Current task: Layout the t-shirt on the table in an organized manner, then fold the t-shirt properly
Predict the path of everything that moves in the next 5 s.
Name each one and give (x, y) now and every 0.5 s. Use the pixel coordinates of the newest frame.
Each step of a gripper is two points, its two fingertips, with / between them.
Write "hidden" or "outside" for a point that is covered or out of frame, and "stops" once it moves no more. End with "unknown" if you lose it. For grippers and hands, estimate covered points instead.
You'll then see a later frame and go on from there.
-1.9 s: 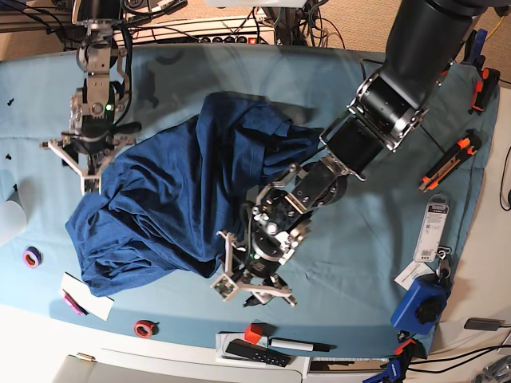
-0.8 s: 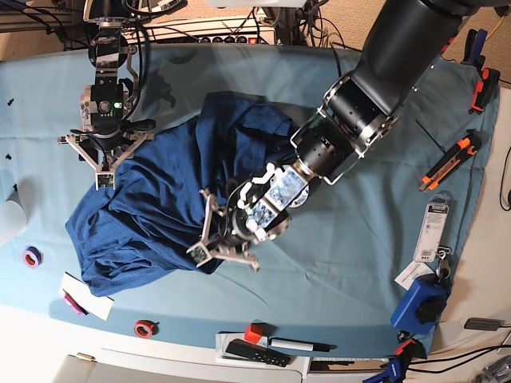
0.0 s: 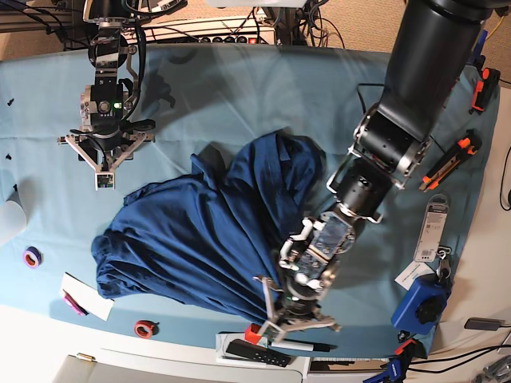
blue t-shirt: (215, 227) (228, 241) (229, 241) (230, 242) (230, 242) (230, 242) (230, 242) (230, 241) (227, 237) (225, 232) (225, 230)
robot's left gripper: (285, 333)/(283, 332) (334, 333)/(332, 333) (338, 329)/(320, 322) (331, 334)/(313, 327) (327, 316)/(310, 309) (327, 312)/(309, 305) (326, 314)/(308, 307) (326, 314)/(308, 307) (327, 315)/(309, 308) (325, 308)/(308, 301) (257, 287)/(245, 274)
robot's right gripper: (118, 155)/(103, 155) (113, 165)/(97, 166) (115, 174)/(97, 175) (130, 218)/(113, 213) (151, 237)/(137, 229) (119, 243)/(109, 231) (140, 250)/(129, 238) (145, 248)/(144, 248) (129, 236)/(128, 235) (101, 195)/(99, 195) (75, 204)/(74, 204)

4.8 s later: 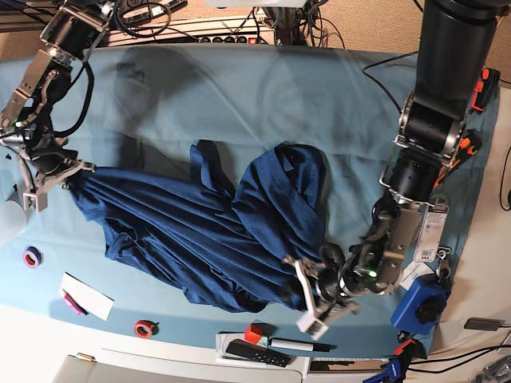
blue t-shirt: (223, 228) (230, 234) (235, 240) (239, 243) (241, 242) (241, 242) (241, 242) (240, 241) (239, 241) (236, 243) (248, 249)
robot's left gripper: (299, 311)/(283, 301) (233, 237)/(224, 225) (205, 202)/(195, 184) (226, 213)/(207, 191) (175, 199)/(160, 173) (184, 221)/(169, 198) (194, 213)/(180, 190) (185, 201)/(184, 199) (164, 194)/(164, 192) (255, 174)/(254, 172) (314, 182)/(314, 180)
robot's right gripper: (81, 180)/(80, 180) (76, 257)/(75, 256) (84, 317)/(83, 316) (83, 326)/(82, 326) (106, 333)/(104, 333) (104, 332)/(103, 332) (104, 332)/(103, 332) (104, 332)/(103, 332) (98, 329)/(96, 329) (80, 324)/(79, 324) (82, 318)/(80, 317)

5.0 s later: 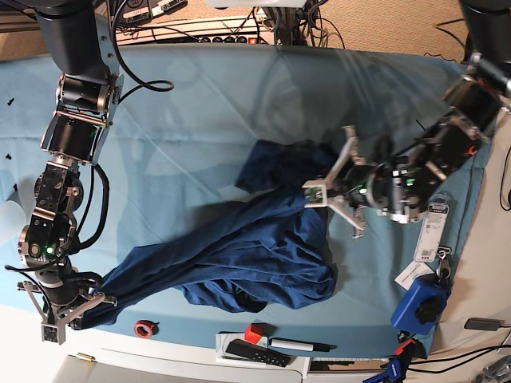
blue t-shirt: (248, 249) (247, 247) (247, 245) (250, 243) (250, 243) (249, 243) (244, 242) (239, 240) (235, 235) stops
robot's left gripper: (314, 182)/(314, 180) (356, 209)/(356, 207) (340, 207)/(330, 185) (290, 191)/(276, 168) (291, 177)/(280, 161) (298, 183)/(297, 182) (333, 178)/(332, 175) (333, 135)/(333, 132) (349, 142)/(349, 140) (369, 176)/(368, 174) (406, 254)/(404, 252)
robot's right gripper: (82, 318)/(80, 317) (85, 311)/(84, 311) (90, 297)/(88, 297) (90, 297)/(88, 297) (90, 300)/(88, 299) (90, 299)/(88, 299) (59, 279)/(57, 279) (57, 277)/(56, 277) (70, 275)/(48, 275) (72, 267)/(50, 269) (106, 174)/(86, 180)

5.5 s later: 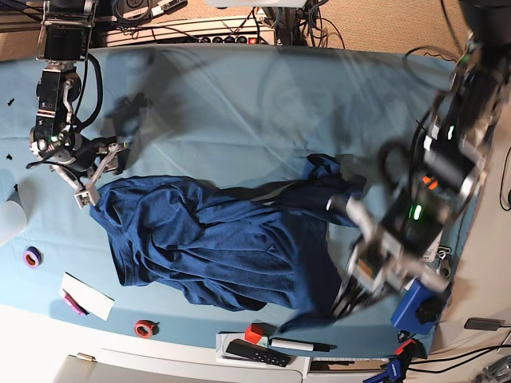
blue t-shirt: (229, 241) (225, 246) (221, 245) (225, 244) (226, 245) (226, 244) (225, 240) (222, 233) (221, 219) (212, 198) (205, 191)
robot's left gripper: (345, 317)/(343, 315) outside outside outside outside outside (342, 329)/(341, 328) (382, 227)/(381, 226) (409, 184)/(408, 183) (471, 186)/(470, 185) (466, 138)/(466, 138)
robot's right gripper: (126, 158)/(107, 163) (164, 158)/(146, 166) (191, 153)/(174, 161) (140, 160)/(123, 160) (116, 185)/(106, 175) (124, 202)/(123, 202) (92, 190)/(92, 190) (88, 177)/(88, 176) (82, 147)/(82, 147) (49, 134)/(49, 134) (50, 127)/(50, 126)

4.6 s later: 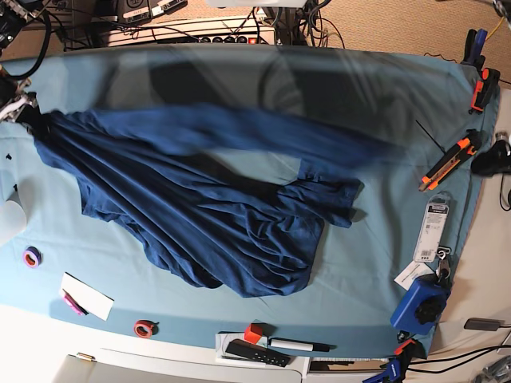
blue t-shirt: (211, 194) (204, 191) (203, 190) (203, 190) (204, 188) (206, 185) (207, 182) (211, 180) (210, 176) stops
robot's left gripper: (477, 179)/(476, 178) (464, 133)/(463, 133) (412, 125)/(404, 122) (343, 134)/(334, 127) (313, 141)/(303, 134) (302, 136)/(302, 135) (340, 120)/(340, 119) (398, 120)/(398, 120) (413, 128)/(412, 127) stops
robot's right gripper: (50, 129)/(50, 129) (50, 127)/(50, 127) (50, 127)/(50, 127) (50, 127)/(50, 127) (51, 127)/(50, 127) (51, 127)/(50, 127) (51, 127)/(50, 127) (51, 127)/(50, 127) (47, 118)/(47, 118) (60, 113)/(59, 112) (72, 123)/(58, 121)

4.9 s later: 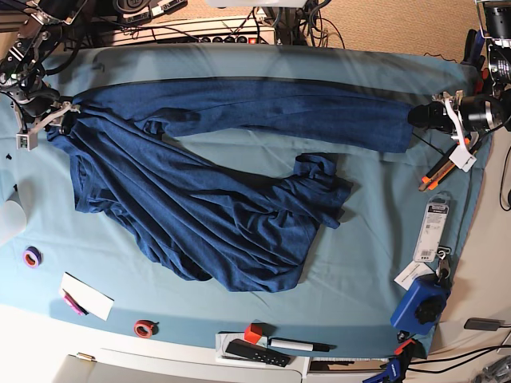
robot's left gripper: (413, 128)/(412, 127) (416, 131)/(409, 127) (416, 134)/(409, 129) (416, 134)/(409, 130) (416, 138)/(409, 134) (393, 221)/(384, 217) (330, 235)/(319, 226) (329, 231)/(315, 224) (285, 255)/(284, 254) (301, 227)/(300, 225) (341, 184)/(332, 172)
robot's right gripper: (74, 122)/(60, 121) (61, 121)/(44, 119) (55, 122)/(35, 120) (40, 127)/(20, 124) (59, 163)/(42, 162) (106, 158)/(92, 156) (109, 146)/(93, 144) stops

